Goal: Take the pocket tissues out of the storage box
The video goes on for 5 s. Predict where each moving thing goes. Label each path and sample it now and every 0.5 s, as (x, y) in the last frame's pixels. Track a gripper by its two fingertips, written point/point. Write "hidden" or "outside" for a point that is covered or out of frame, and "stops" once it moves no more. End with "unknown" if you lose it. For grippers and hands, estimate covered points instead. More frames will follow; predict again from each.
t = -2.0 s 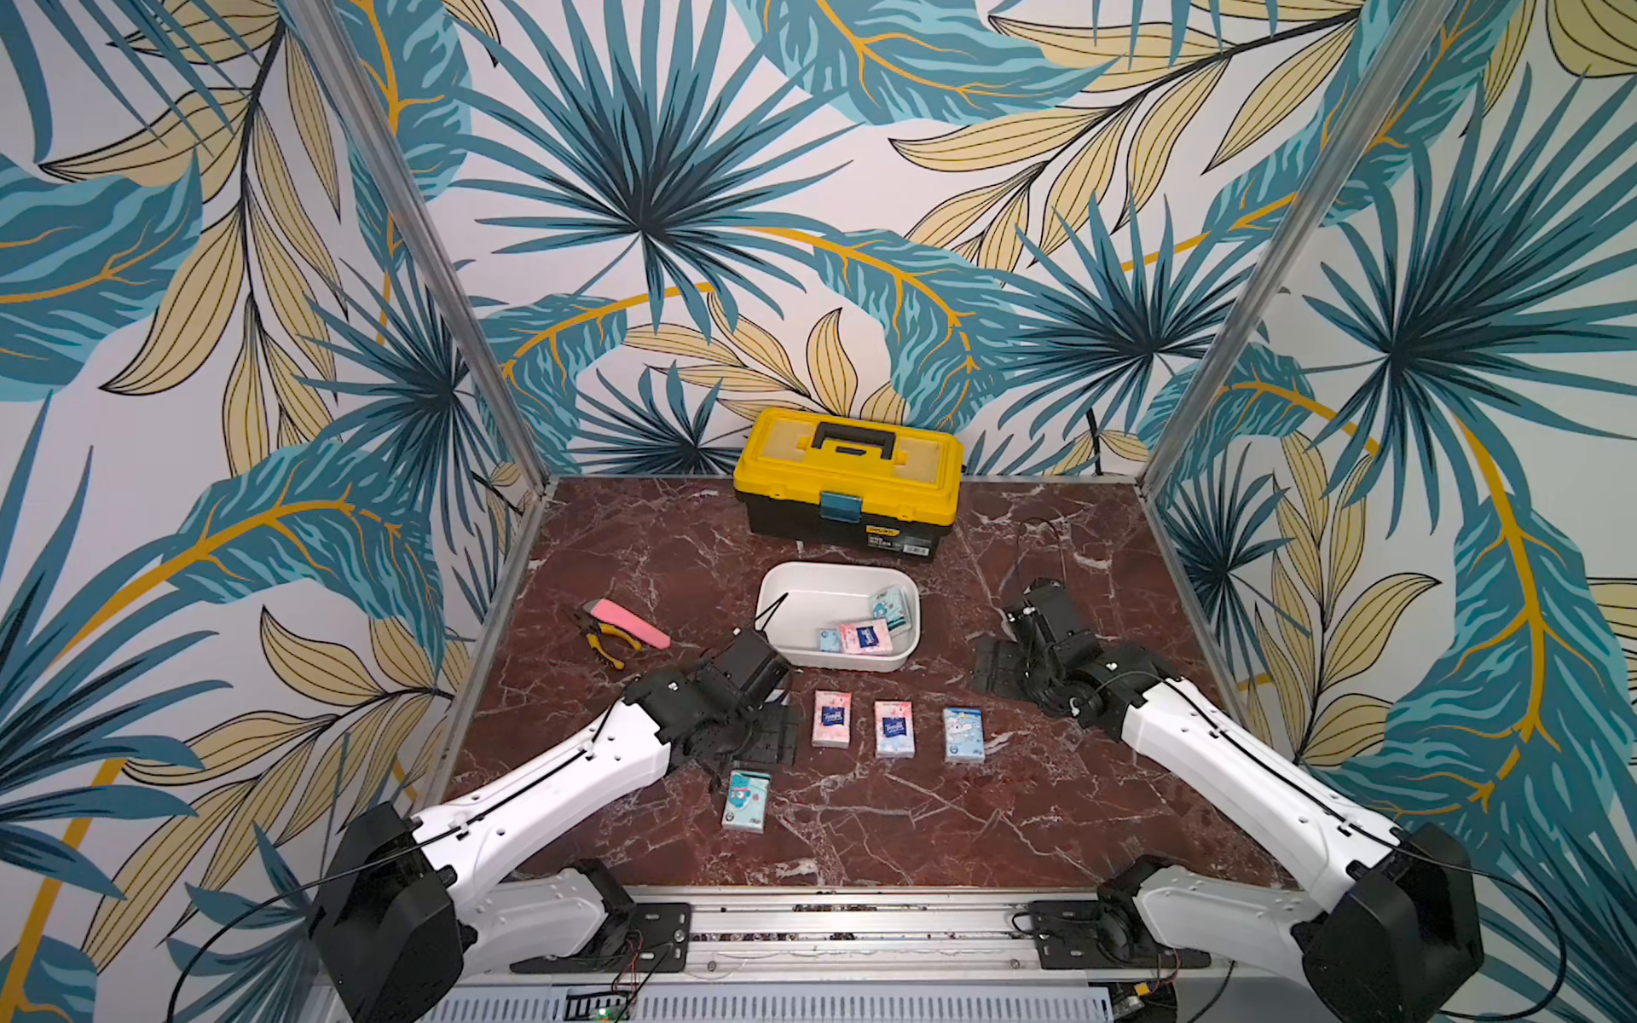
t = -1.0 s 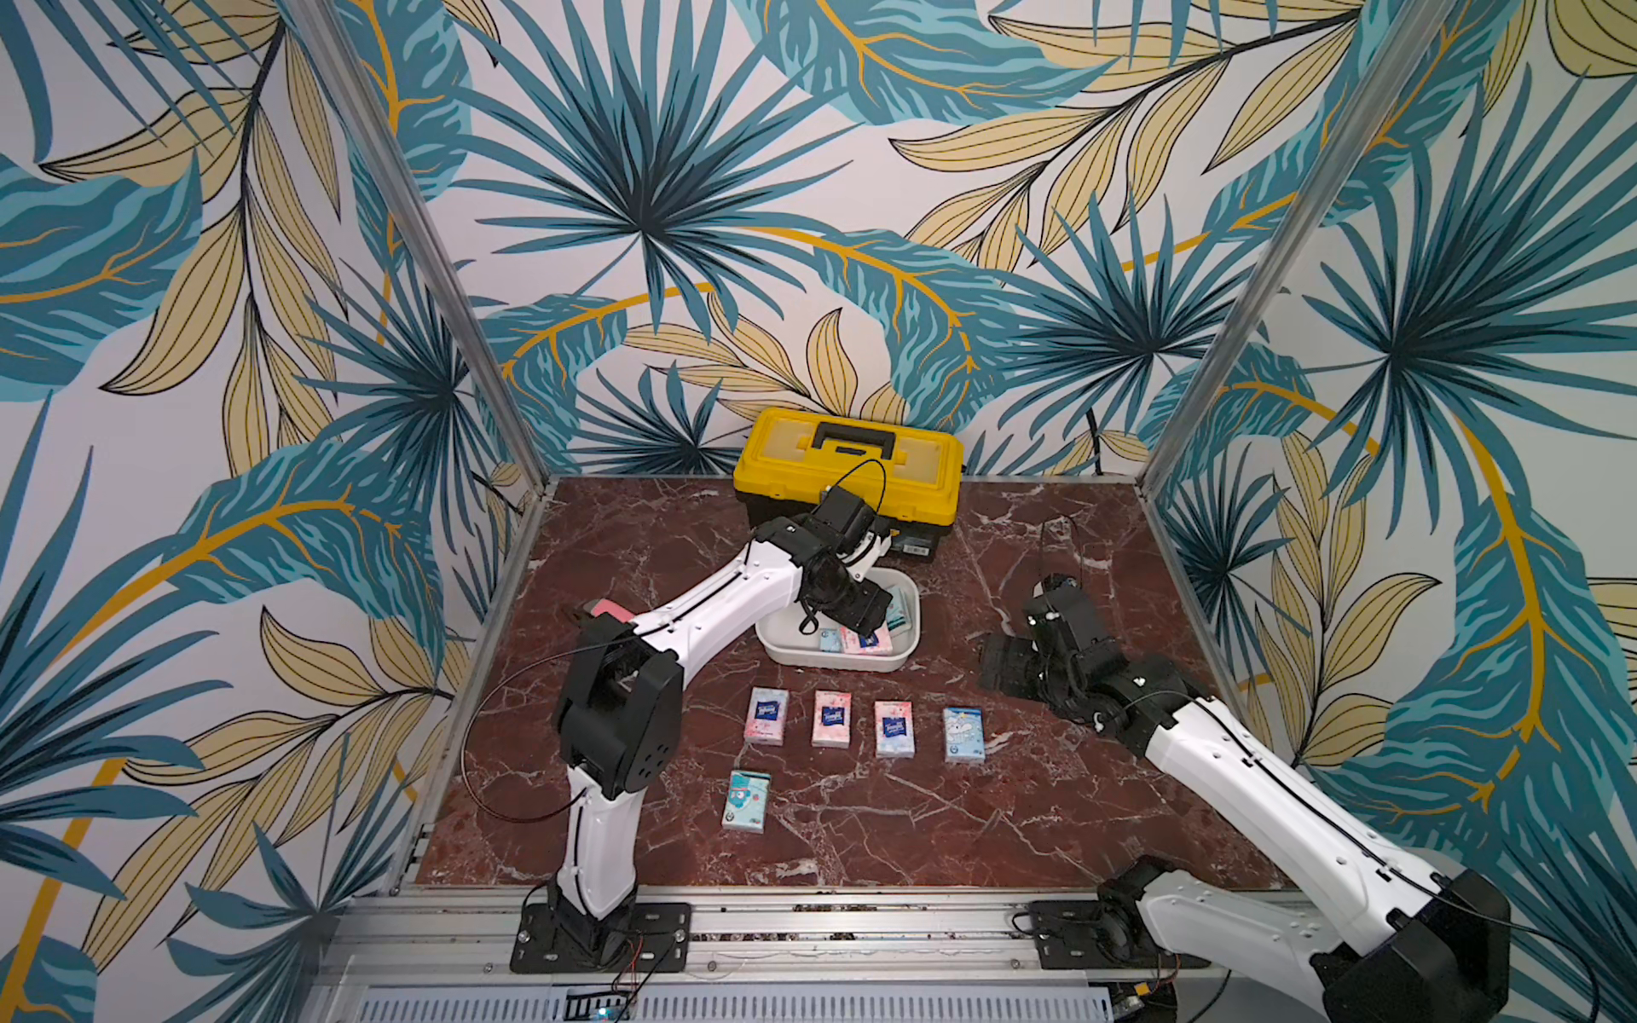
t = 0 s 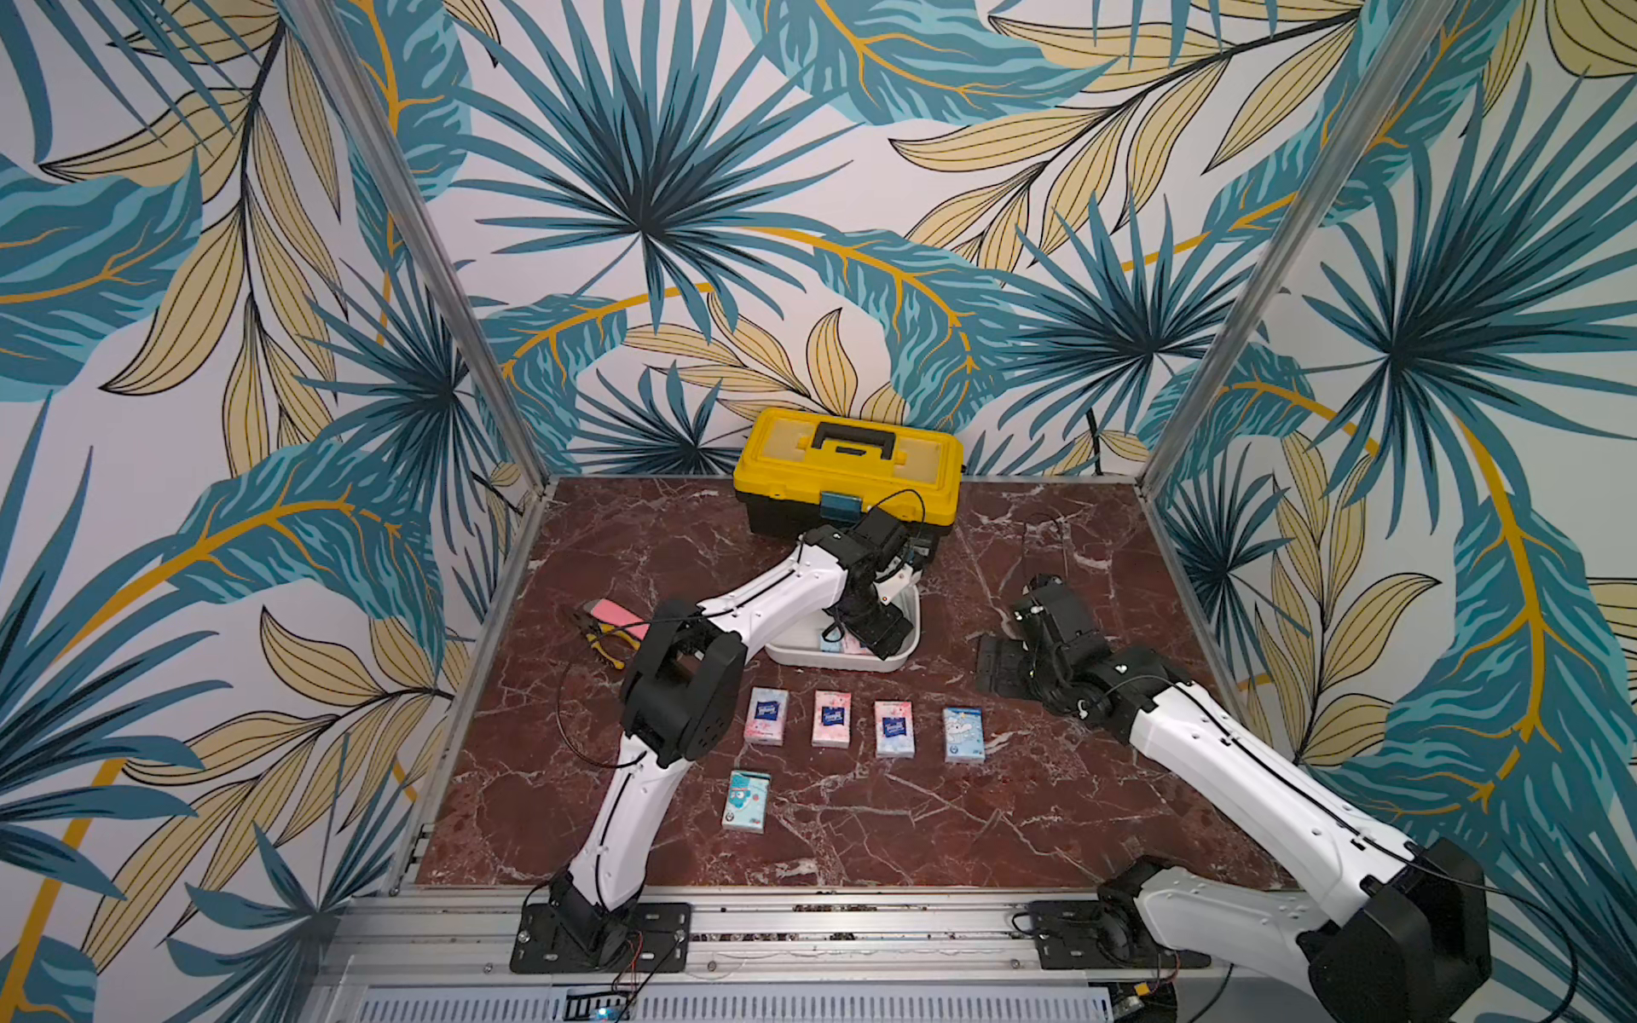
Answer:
pink tissue pack: (864, 637) (857, 634) (836, 632) (830, 656) (818, 717) (809, 773) (815, 793) stops
robot's left gripper: (858, 619)/(897, 651) (842, 611)/(877, 639) (843, 610)/(868, 629) (838, 588)/(866, 602) (816, 662)/(848, 670) (804, 744)/(838, 749) (807, 765)/(841, 768) (811, 782)/(846, 786) (804, 776)/(856, 782) (775, 711)/(836, 714) (742, 645)/(813, 648)
robot's right gripper: (978, 660)/(1047, 669) (980, 659)/(1049, 668) (978, 658)/(1047, 666) (976, 652)/(1045, 662) (961, 647)/(1027, 659) (956, 645)/(1021, 660) (956, 647)/(1021, 662) (956, 647)/(1021, 662) (943, 632)/(1007, 646) (897, 608)/(952, 614) (867, 599)/(916, 598)

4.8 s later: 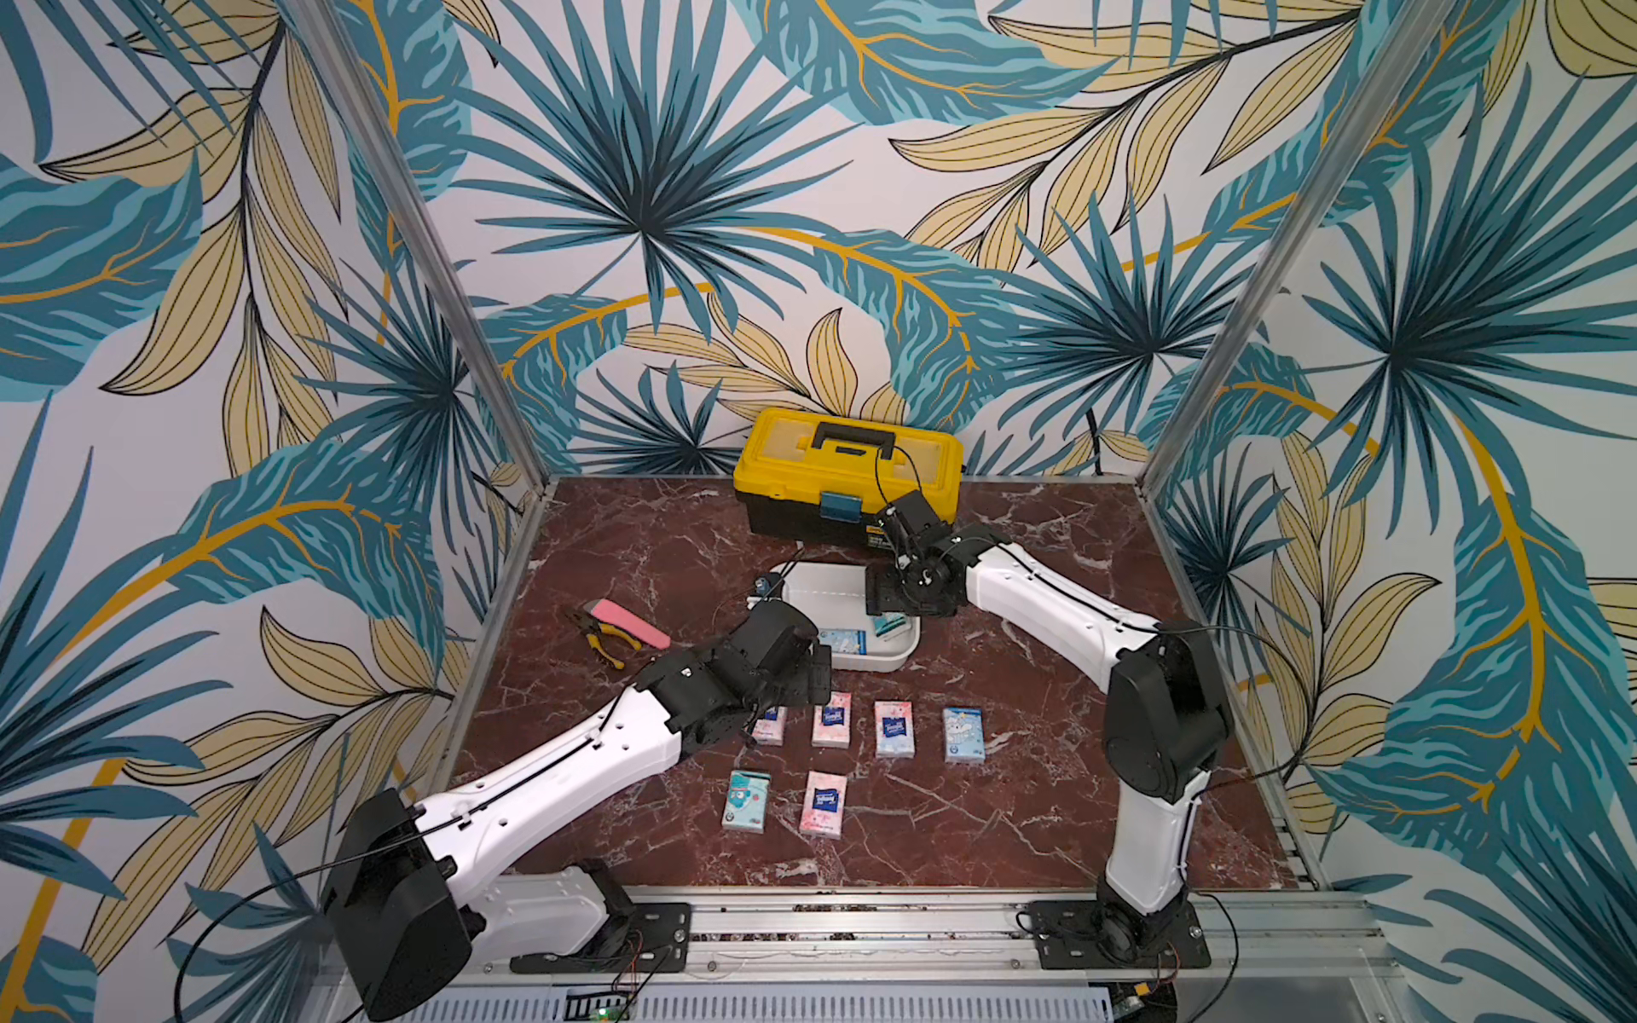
teal tissue pack: (888, 611) (888, 611) (890, 619) (889, 620) (887, 618) (884, 607) (889, 613) (899, 682) (906, 765) (905, 798) (900, 803)
robot's left gripper: (754, 658)/(824, 663) (725, 642)/(797, 643) (720, 641)/(792, 641) (718, 644)/(790, 642) (708, 653)/(780, 648) (705, 653)/(777, 647) (709, 648)/(779, 640) (720, 648)/(789, 638) stops
robot's right gripper: (871, 600)/(921, 601) (866, 603)/(913, 597) (865, 620)/(910, 610) (868, 621)/(901, 614) (868, 616)/(897, 611) (865, 598)/(893, 596) (865, 594)/(894, 594) (883, 654)/(913, 656) (889, 762)/(921, 764) (880, 786)/(912, 788) (880, 796)/(916, 799)

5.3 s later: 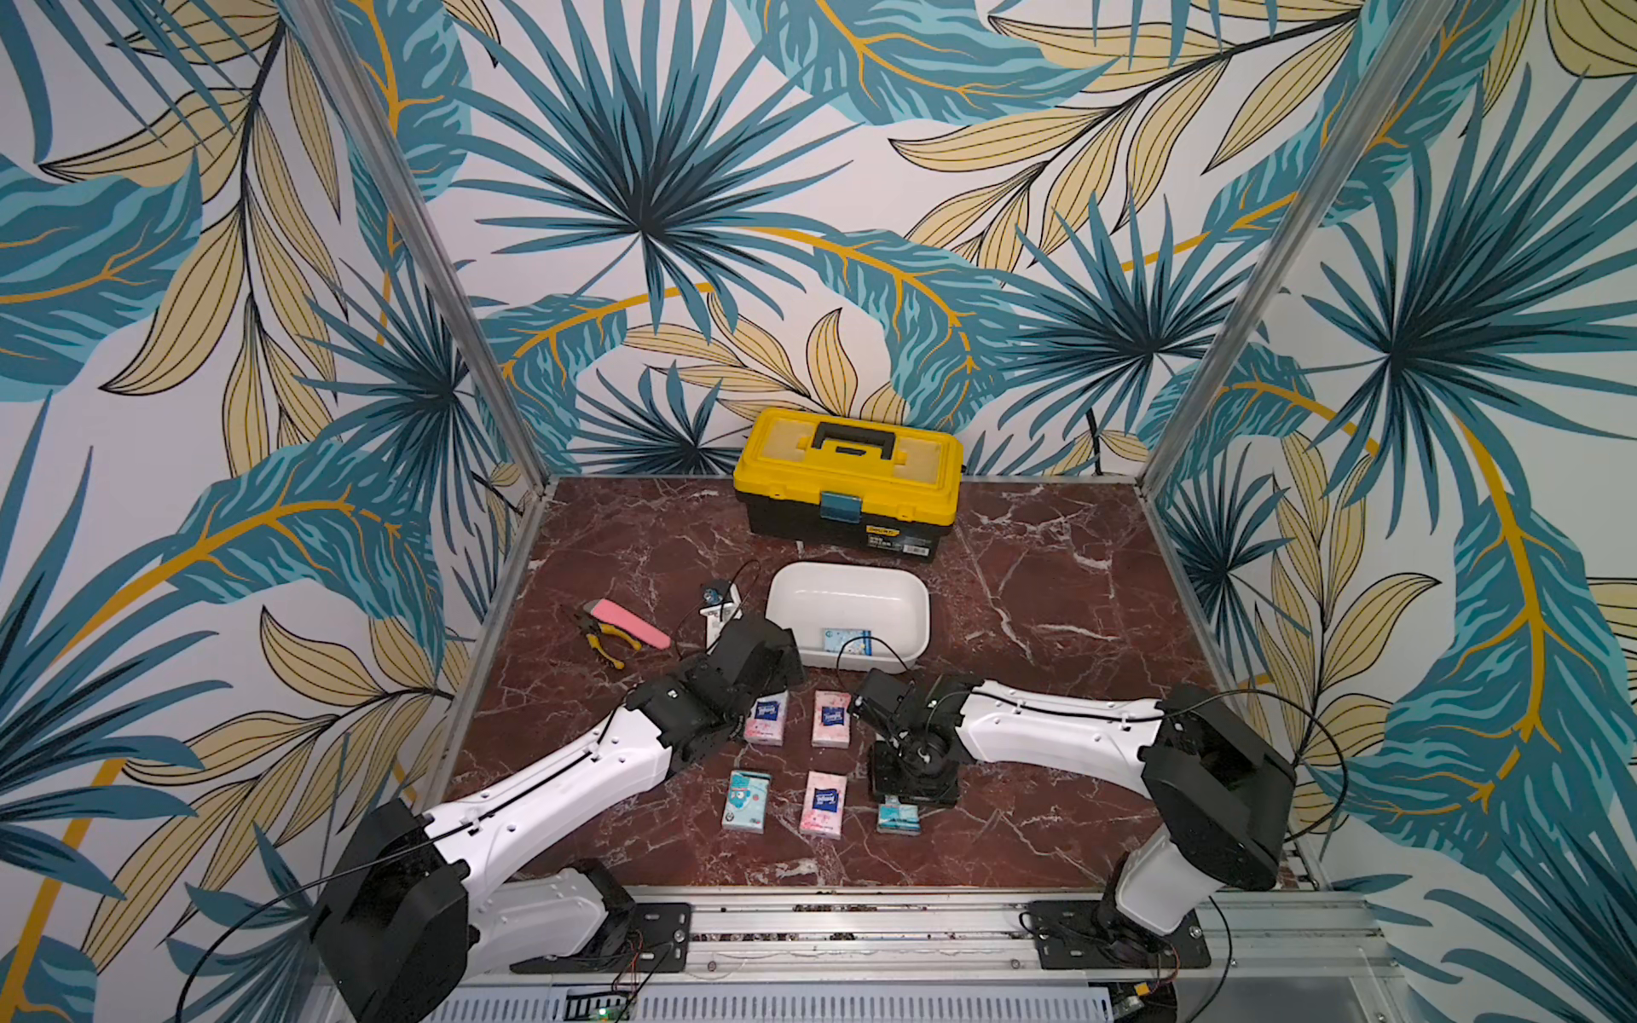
robot's left gripper: (720, 655)/(787, 639) (709, 631)/(776, 615) (696, 633)/(764, 618) (686, 638)/(754, 620) (685, 640)/(752, 620) (684, 641)/(751, 621) (675, 644)/(742, 623) stops
robot's right gripper: (874, 798)/(920, 801) (857, 722)/(907, 721) (856, 628)/(898, 621) (844, 639)/(884, 626) (845, 647)/(883, 633) (862, 620)/(902, 607) (857, 606)/(902, 595) (837, 598)/(891, 616) (845, 599)/(894, 630) (840, 603)/(883, 631) (837, 599)/(884, 619)

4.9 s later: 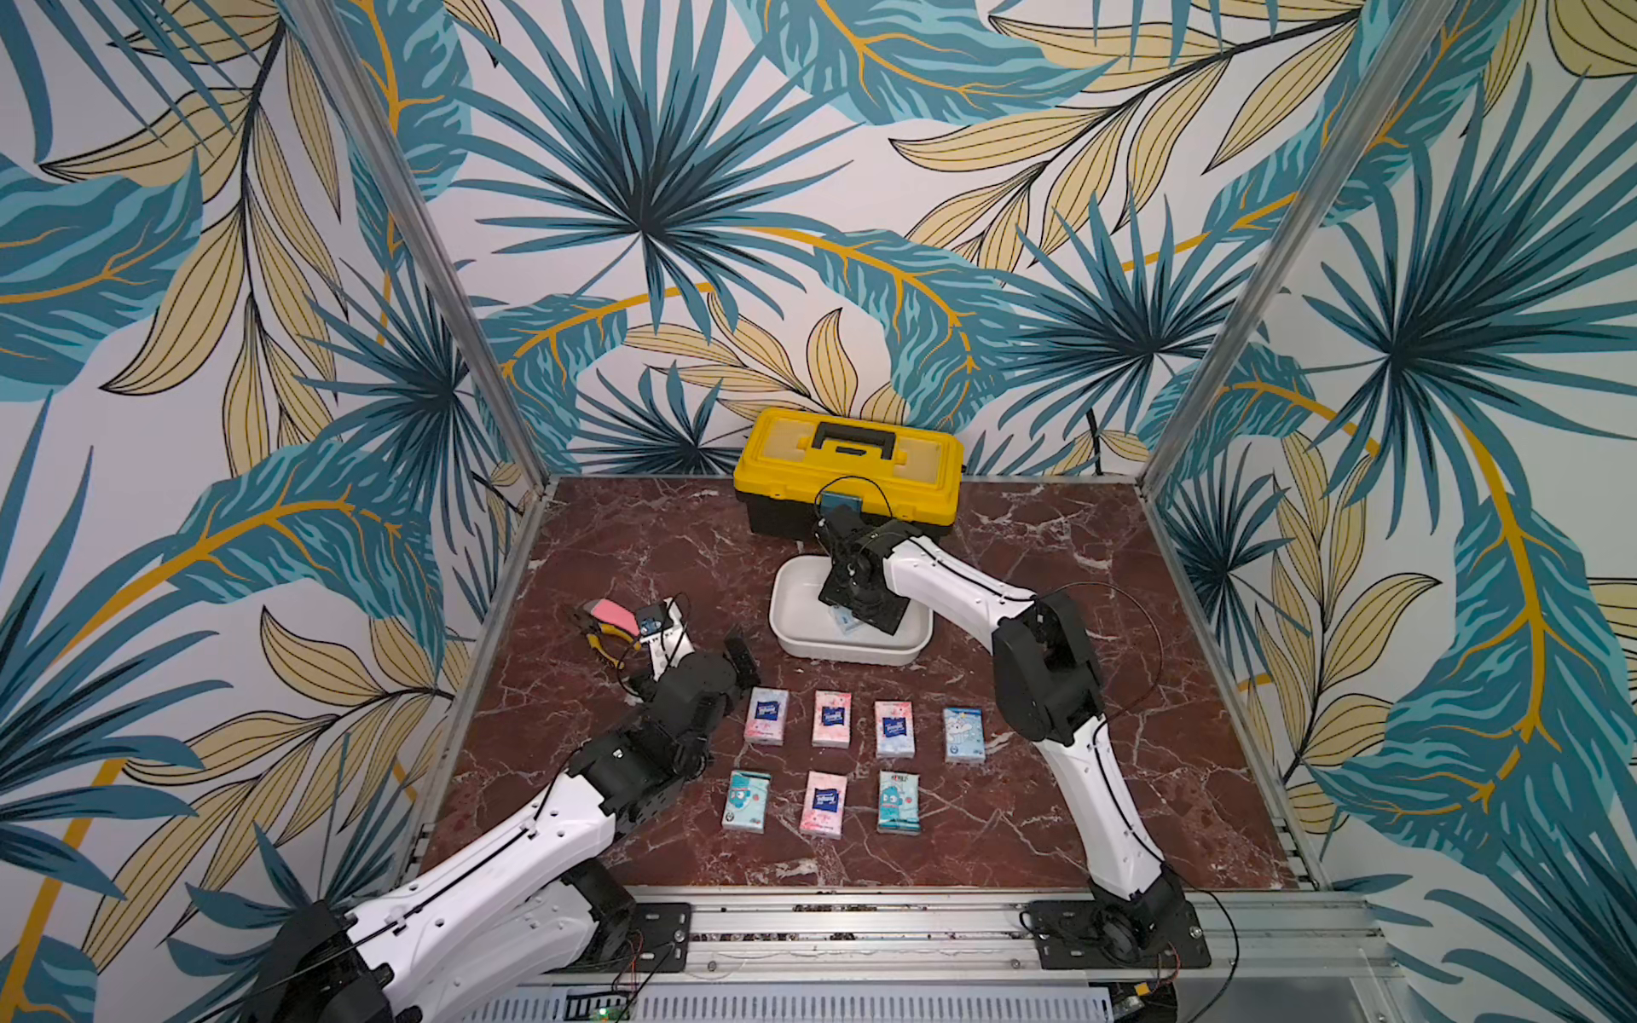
light blue tissue pack: (857, 616) (858, 616) (859, 616) (868, 620) (889, 630) (932, 703) (968, 789) (971, 815) stops
robot's left gripper: (671, 653)/(737, 630) (671, 655)/(737, 631) (670, 655)/(737, 631) (671, 655)/(736, 631) (679, 664)/(744, 642) (681, 666)/(744, 645) (682, 666)/(746, 646) (680, 669)/(744, 648) (676, 667)/(741, 649) (644, 655)/(710, 629) (601, 651)/(663, 615)
robot's right gripper: (838, 599)/(883, 621) (835, 602)/(880, 616) (845, 608)/(876, 616) (843, 603)/(875, 607) (856, 594)/(889, 596) (918, 686)/(953, 686) (949, 775)/(985, 774) (951, 805)/(988, 802) (941, 795)/(998, 793) (956, 688)/(1032, 689) (1068, 637)/(1150, 654)

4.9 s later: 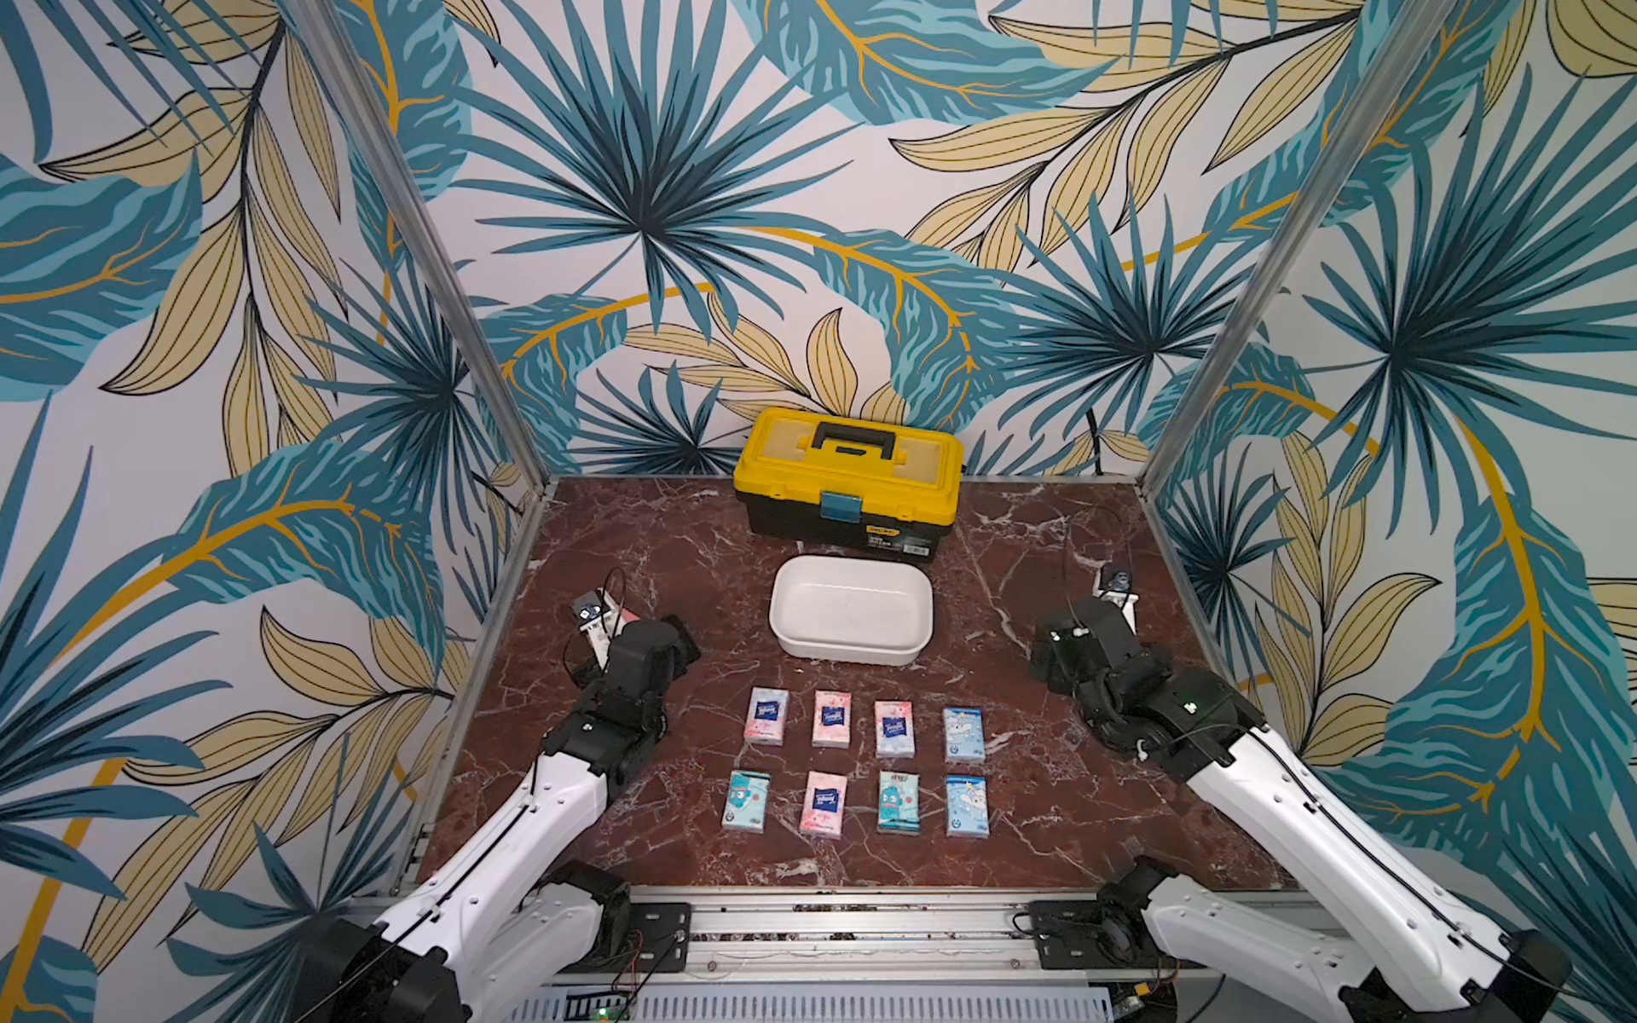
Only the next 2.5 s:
robot's left gripper: (605, 653)/(667, 618) (600, 633)/(664, 601) (594, 620)/(664, 596) (573, 638)/(645, 618) (577, 637)/(646, 622) (598, 623)/(663, 618)
robot's right gripper: (1051, 635)/(1133, 649) (1089, 644)/(1164, 664) (1039, 620)/(1105, 630) (1023, 611)/(1084, 614) stops

